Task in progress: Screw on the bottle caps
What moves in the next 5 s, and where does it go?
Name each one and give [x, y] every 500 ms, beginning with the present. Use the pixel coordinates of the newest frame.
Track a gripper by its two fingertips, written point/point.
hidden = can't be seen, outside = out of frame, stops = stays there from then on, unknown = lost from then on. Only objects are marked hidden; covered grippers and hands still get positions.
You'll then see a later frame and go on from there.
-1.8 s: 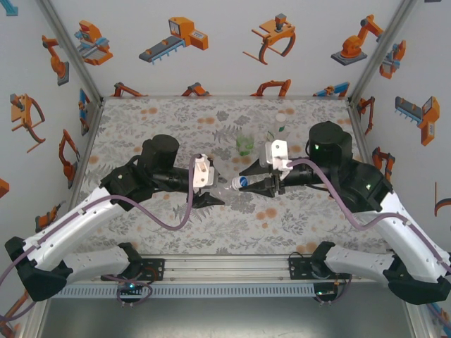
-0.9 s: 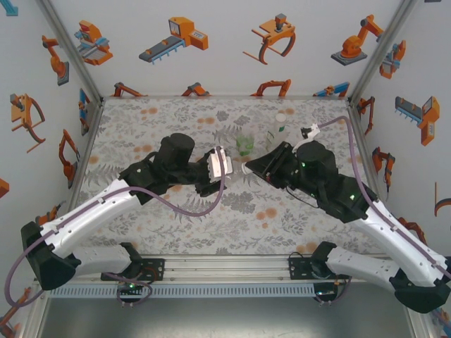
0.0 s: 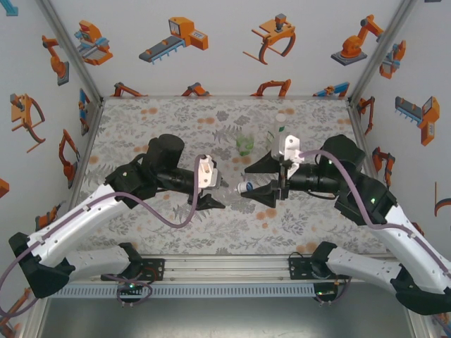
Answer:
clear plastic bottle: [221, 193] [219, 195] [221, 186] [223, 177] [225, 168] [222, 183] [219, 194] [219, 192] [220, 179] [220, 172] [222, 166]
blue and white bottle cap: [246, 187] [245, 191] [246, 181] [247, 171] [248, 161] [245, 174] [244, 189] [244, 186] [243, 172] [241, 164] [242, 156]
robot's left gripper: [233, 186]/[229, 204] [232, 189]/[228, 207] [233, 188]/[229, 206] [231, 169]/[232, 186] [231, 161]/[234, 177] [231, 176]/[231, 194] [231, 187]/[228, 205] [231, 186]/[228, 204] [229, 173]/[229, 191] [226, 165]/[228, 182] [228, 159]/[233, 175]
robot's right gripper: [241, 185]/[244, 164] [241, 193]/[241, 177] [243, 192]/[243, 179] [246, 151]/[252, 148] [257, 146]/[261, 152] [253, 165]/[261, 152] [243, 193]/[244, 175] [243, 190]/[243, 177] [245, 162]/[251, 157] [249, 153]/[253, 155] [246, 139]/[254, 141]

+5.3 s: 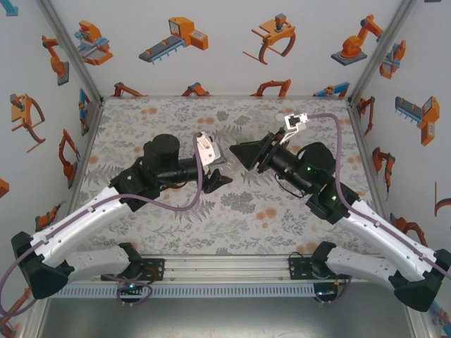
clear plastic bottle: [225, 165] [227, 166] [228, 162] [232, 152] [225, 149] [217, 146] [213, 143] stops
blue and white bottle cap: [245, 153] [248, 154] [249, 148] [249, 136] [235, 134] [220, 132] [210, 130] stops
robot's left gripper: [231, 158]/[236, 174] [234, 158]/[237, 175] [234, 153]/[239, 169] [234, 143]/[243, 158] [214, 143]/[232, 171] [183, 152]/[206, 172] [174, 160]/[198, 176] [173, 160]/[197, 176] [171, 161]/[195, 176] [168, 159]/[194, 173] [146, 153]/[173, 162]
robot's right gripper: [241, 134]/[248, 132] [240, 131]/[244, 126] [243, 122]/[249, 121] [252, 115]/[259, 120] [234, 110]/[242, 110] [208, 114]/[214, 110] [203, 124]/[209, 119] [202, 125]/[209, 118] [199, 125]/[211, 115] [214, 124]/[236, 107] [272, 147]/[298, 138]

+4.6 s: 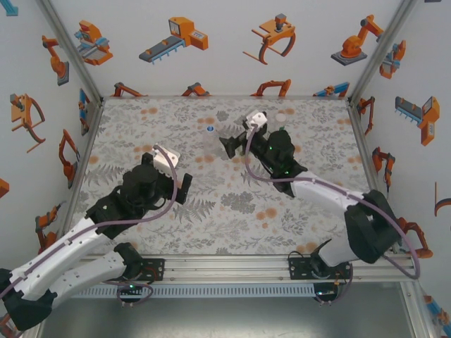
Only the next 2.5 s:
robot's left gripper: [167, 159]/[192, 172] [142, 154]/[169, 161] [129, 158]/[155, 160] [123, 153]/[148, 154] [127, 160]/[151, 160] [135, 161]/[158, 161]
robot's right gripper: [221, 130]/[243, 114] [283, 151]/[311, 144] [306, 165]/[331, 165] [305, 161]/[328, 164] [308, 158]/[332, 162] [305, 156]/[328, 160]

